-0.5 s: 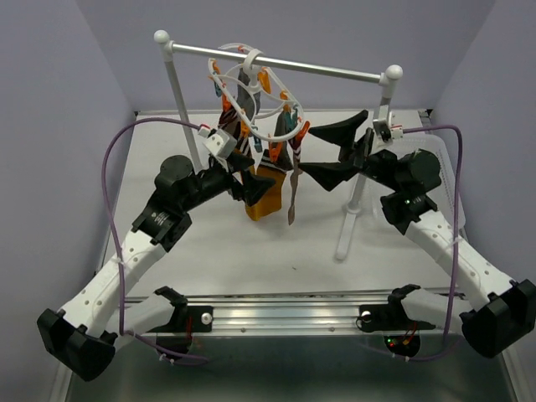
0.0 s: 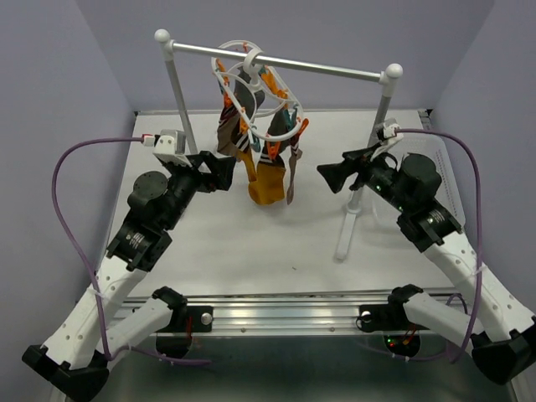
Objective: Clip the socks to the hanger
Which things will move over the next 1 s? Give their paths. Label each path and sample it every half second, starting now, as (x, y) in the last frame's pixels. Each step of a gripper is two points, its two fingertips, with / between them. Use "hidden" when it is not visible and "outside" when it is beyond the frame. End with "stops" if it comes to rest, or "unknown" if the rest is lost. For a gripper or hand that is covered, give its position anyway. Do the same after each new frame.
robot's left gripper: (204, 155)/(234, 157) (173, 160)/(201, 148) (152, 165)/(177, 147)
robot's right gripper: (317, 166)/(340, 153) (380, 178)/(411, 192) (411, 169)/(437, 188)

